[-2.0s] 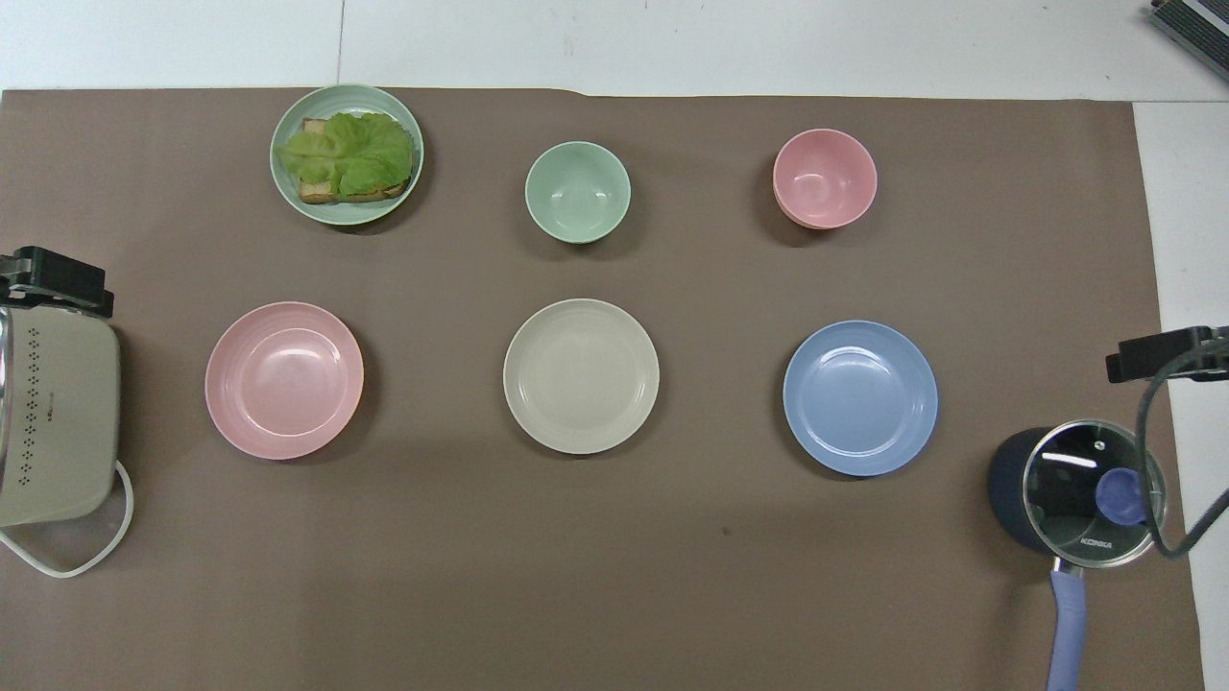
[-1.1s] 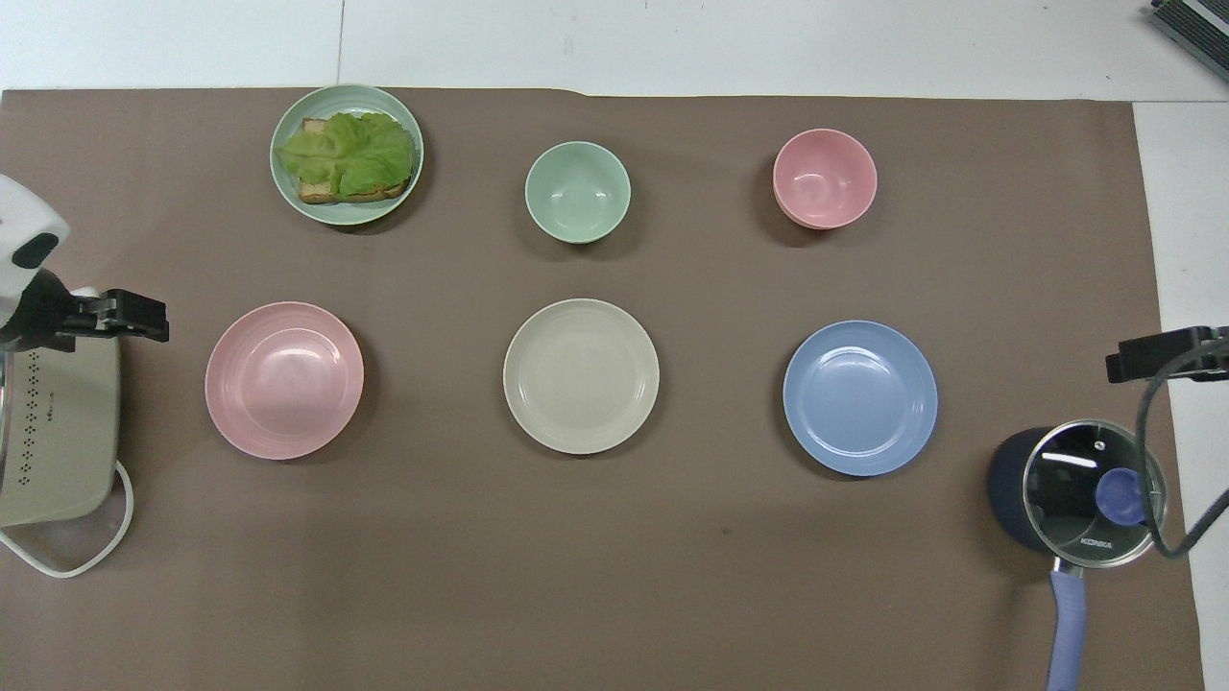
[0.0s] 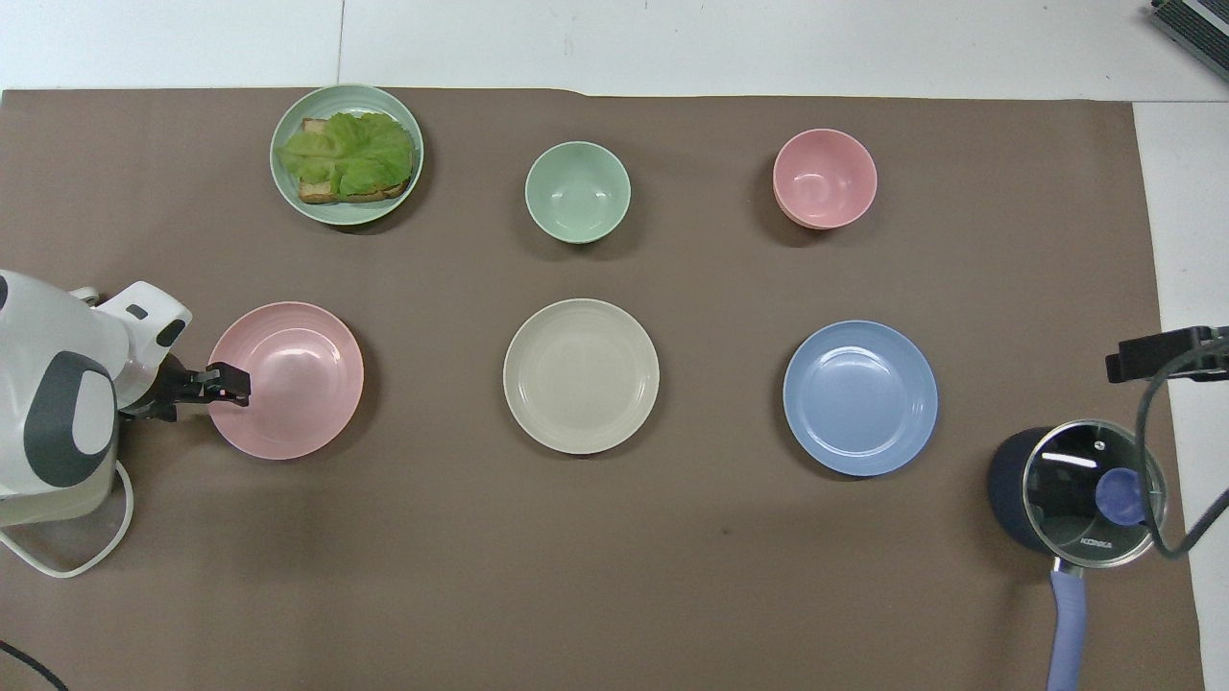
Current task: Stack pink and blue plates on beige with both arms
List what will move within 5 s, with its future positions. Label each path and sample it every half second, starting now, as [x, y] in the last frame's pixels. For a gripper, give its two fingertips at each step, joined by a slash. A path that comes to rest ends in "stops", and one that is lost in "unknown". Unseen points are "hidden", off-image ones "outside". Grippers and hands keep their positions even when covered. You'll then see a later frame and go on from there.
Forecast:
pink plate: [284, 380] [285, 380] [296, 376] [337, 360] [456, 366] [571, 374] stops
left gripper: [248, 386]/[234, 397] [229, 384]/[225, 398] [215, 373]/[215, 389] [257, 378]/[259, 388] [383, 375]/[382, 386] [510, 372]/[506, 386] [529, 376]/[523, 390] [530, 375]/[525, 388] [520, 355]/[507, 371] [445, 305]/[442, 327] [326, 282]/[330, 306]

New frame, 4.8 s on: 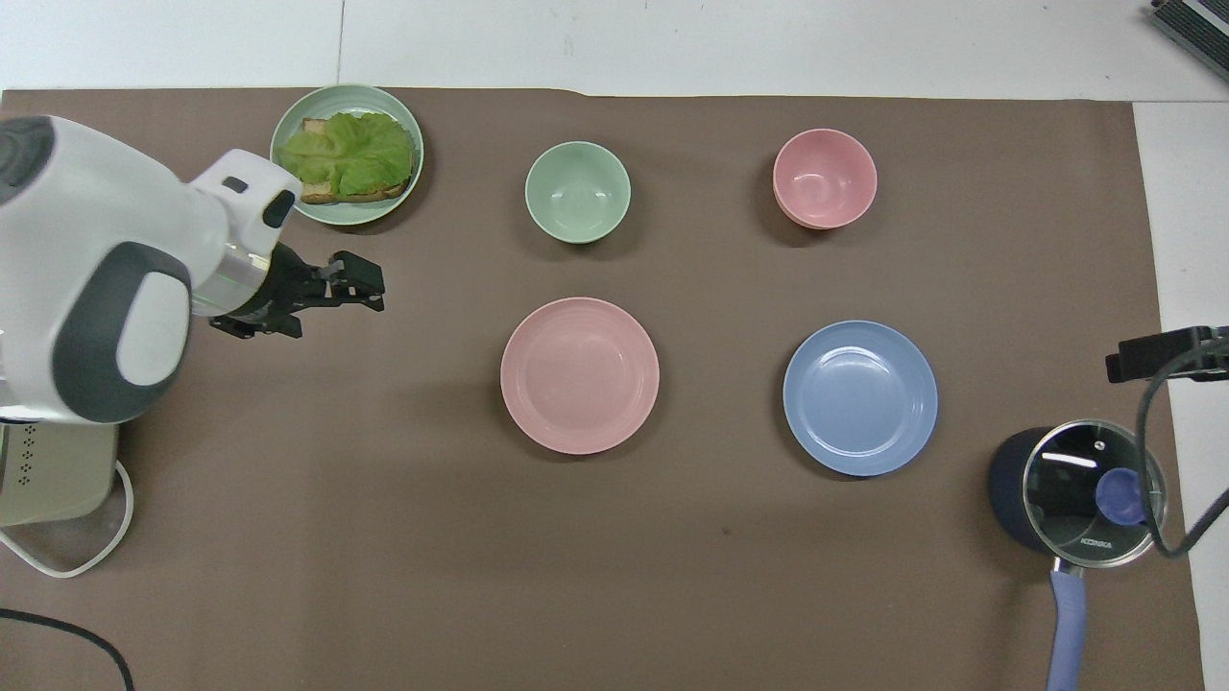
blue plate: [860, 397] [860, 397] [860, 397] [860, 397] [860, 397] [860, 397] [860, 397] [860, 397] [863, 394] [845, 377] [730, 364]
left gripper: [380, 278]/[382, 303] [225, 288]/[233, 311] [126, 297]/[136, 320] stops
right gripper: [1119, 351]/[1108, 369] [1119, 351]/[1108, 369] [1119, 351]/[1108, 369] [1119, 351]/[1108, 369] [1116, 351]/[1105, 369] [1059, 342]/[1051, 359] [914, 377]/[922, 387] [894, 387]/[909, 395] [914, 381]/[921, 390] [910, 353]/[915, 364] [793, 343]/[797, 354]

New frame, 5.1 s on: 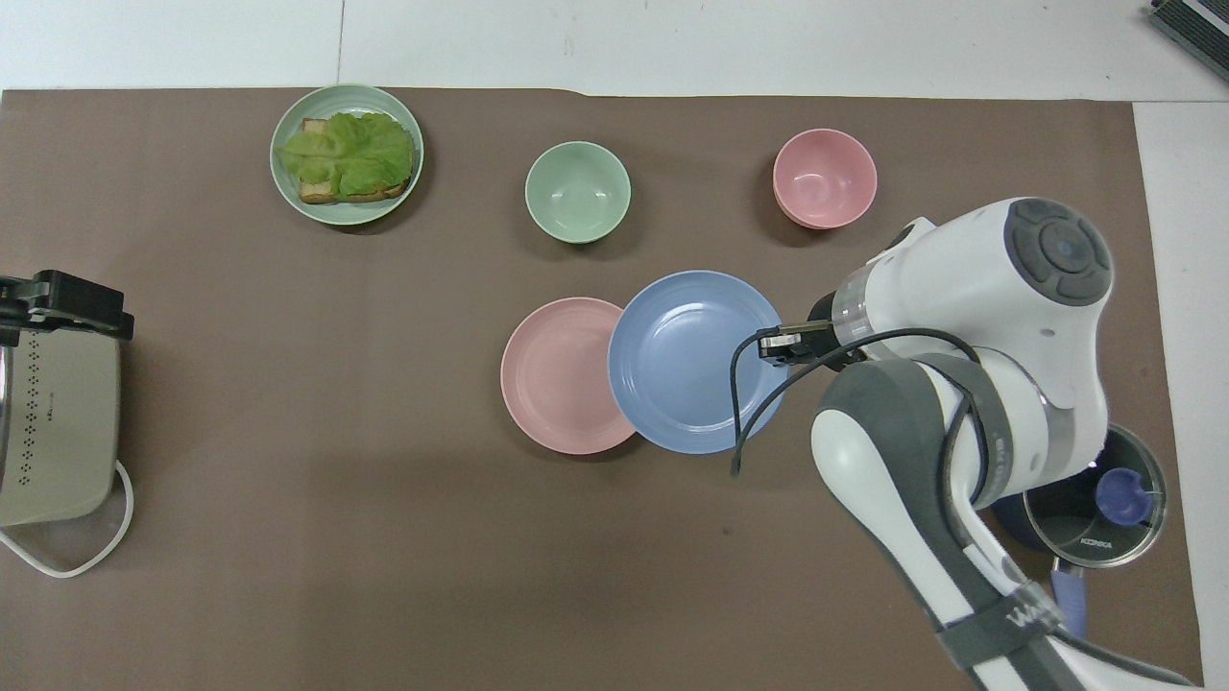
blue plate: [697, 361] [614, 368] [587, 374] stops
right gripper: [759, 342]/[762, 353] [669, 350]/[675, 362] [639, 356]/[645, 367] [638, 365]/[644, 376] [634, 373]/[643, 383] [648, 355]/[658, 366] [751, 290]/[753, 304] [887, 274]/[888, 293] [996, 286]/[992, 307] [1070, 287]/[1058, 310] [1140, 314]/[1121, 337]

